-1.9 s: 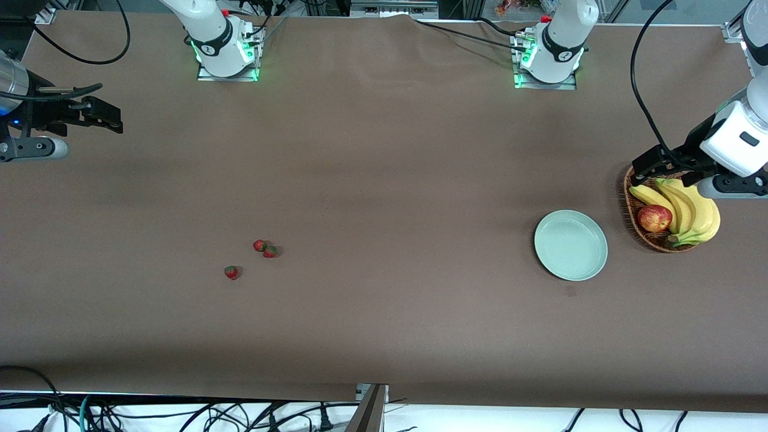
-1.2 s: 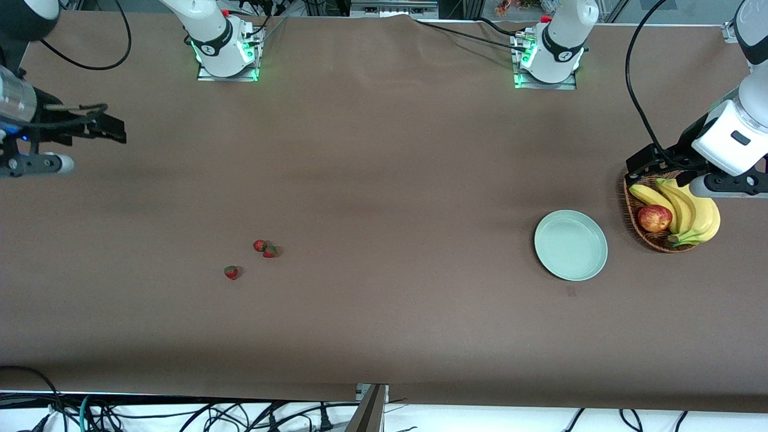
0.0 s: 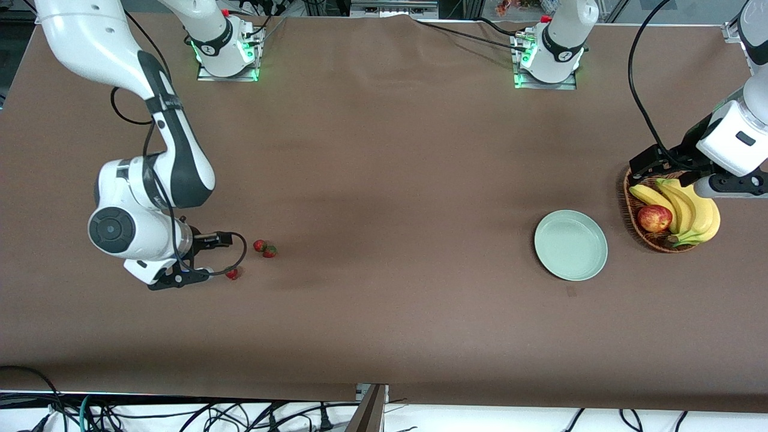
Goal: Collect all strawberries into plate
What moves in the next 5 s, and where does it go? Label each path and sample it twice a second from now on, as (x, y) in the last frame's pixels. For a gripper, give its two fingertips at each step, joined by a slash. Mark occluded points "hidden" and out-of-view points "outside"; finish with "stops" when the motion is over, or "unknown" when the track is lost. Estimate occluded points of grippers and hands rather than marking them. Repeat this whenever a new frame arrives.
red strawberry: (232, 272) (232, 272) (231, 273) (228, 273) (253, 270) (342, 244) hidden hidden (436, 205) stops
robot's left gripper: (631, 181)/(678, 182) (631, 181)/(678, 182) (631, 181)/(678, 182) (631, 181)/(678, 182) (631, 181)/(678, 182) (631, 181)/(678, 182) (631, 181)/(678, 182) (631, 181)/(678, 182) (604, 165)/(649, 168) (531, 165)/(570, 170) (443, 179)/(477, 181)
robot's right gripper: (189, 251)/(224, 244) (202, 270)/(234, 265) (206, 275)/(237, 271) (219, 274)/(230, 273) (239, 271)/(251, 270) (338, 244)/(349, 246) (416, 210)/(427, 211) (425, 206)/(443, 208) (353, 242)/(385, 245) (269, 254)/(303, 250) (238, 256)/(270, 245)

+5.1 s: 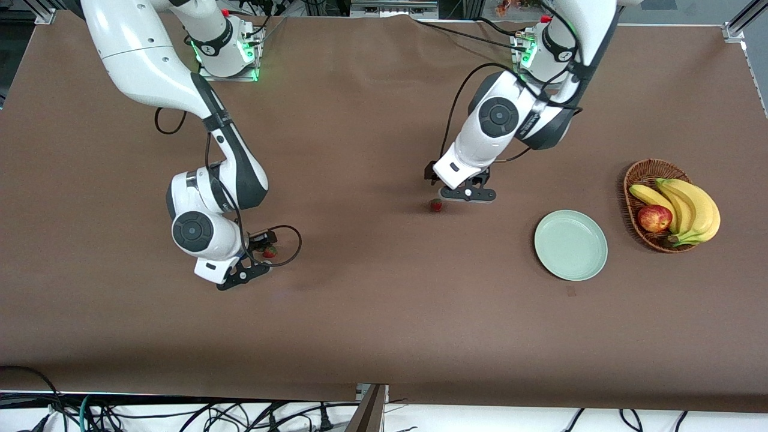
red strawberry: (436, 205) hidden hidden hidden hidden hidden hidden hidden (560, 222) hidden (560, 222)
robot's left gripper: (434, 181)/(466, 184) (428, 203)/(457, 206) (427, 206)/(447, 208) (430, 204)/(444, 206) (448, 193)/(458, 194) (524, 197)/(535, 202) (568, 217)/(574, 226) (561, 219)/(568, 233) (555, 204)/(570, 234) (493, 197)/(515, 223) (440, 212)/(464, 232)
robot's right gripper: (236, 257)/(267, 245) (240, 256)/(269, 242) (248, 252)/(264, 244) (255, 250)/(265, 245) (306, 233)/(317, 231) (379, 220)/(390, 222) (422, 217)/(432, 219) (429, 221)/(446, 223) (355, 243)/(388, 248) (250, 251)/(284, 253) (242, 253)/(273, 255)

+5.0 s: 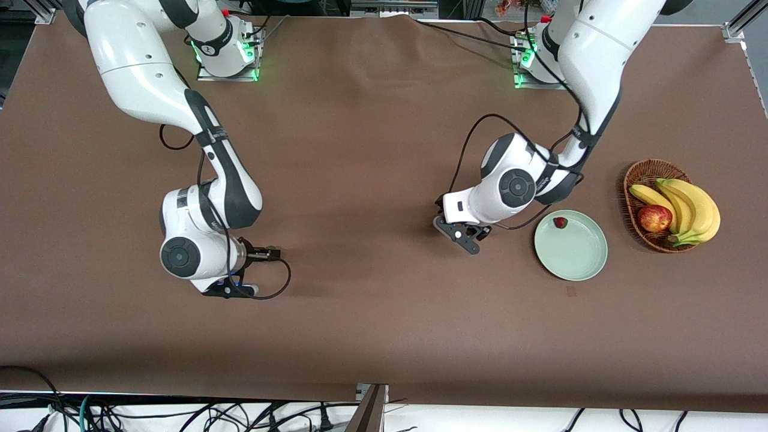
red strawberry: hidden hidden hidden hidden hidden hidden (443, 217) (441, 222) (435, 243) stops
robot's left gripper: (441, 212)/(465, 232) (433, 209)/(457, 228) (430, 209)/(447, 222) (439, 216)/(447, 221) (489, 205)/(497, 212) (555, 213)/(560, 222) (545, 203)/(558, 228) (520, 191)/(541, 217) (490, 192)/(516, 213) (455, 215)/(481, 237) (421, 223)/(445, 241)
robot's right gripper: (241, 253)/(273, 255) (248, 252)/(278, 255) (255, 252)/(274, 254) (260, 251)/(272, 253) (265, 253)/(276, 253) (348, 235)/(359, 238) (434, 216)/(444, 217) (435, 220)/(449, 222) (392, 235)/(424, 237) (303, 241)/(340, 241) (188, 213)/(230, 207)

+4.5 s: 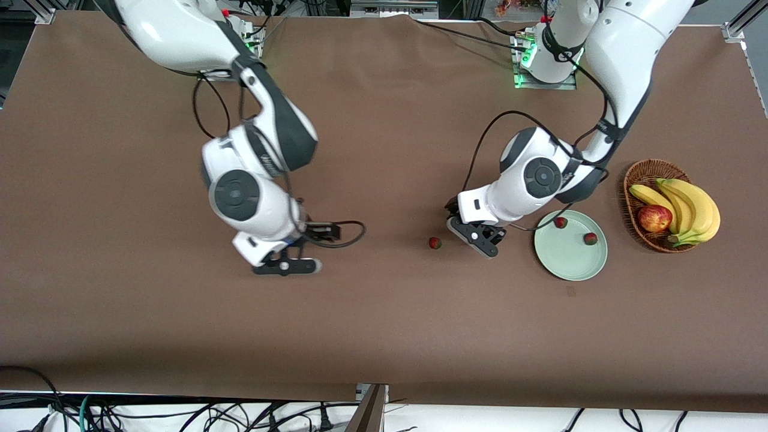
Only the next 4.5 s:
red strawberry: (434, 242) (432, 242) (430, 241) (431, 244) (438, 249) hidden hidden (553, 232) (545, 235) (545, 235)
robot's left gripper: (451, 217)/(477, 238) (420, 224)/(444, 241) (423, 229)/(441, 243) (427, 236)/(435, 242) (437, 243)/(446, 250) (489, 208)/(498, 215) (567, 215)/(574, 225) (553, 217)/(562, 237) (582, 188)/(604, 215) (621, 169)/(662, 186)
robot's right gripper: (295, 240)/(332, 239) (174, 210)/(217, 203) (86, 162)/(134, 158) (50, 126)/(104, 125) (46, 127)/(99, 126) (50, 132)/(102, 131) stops

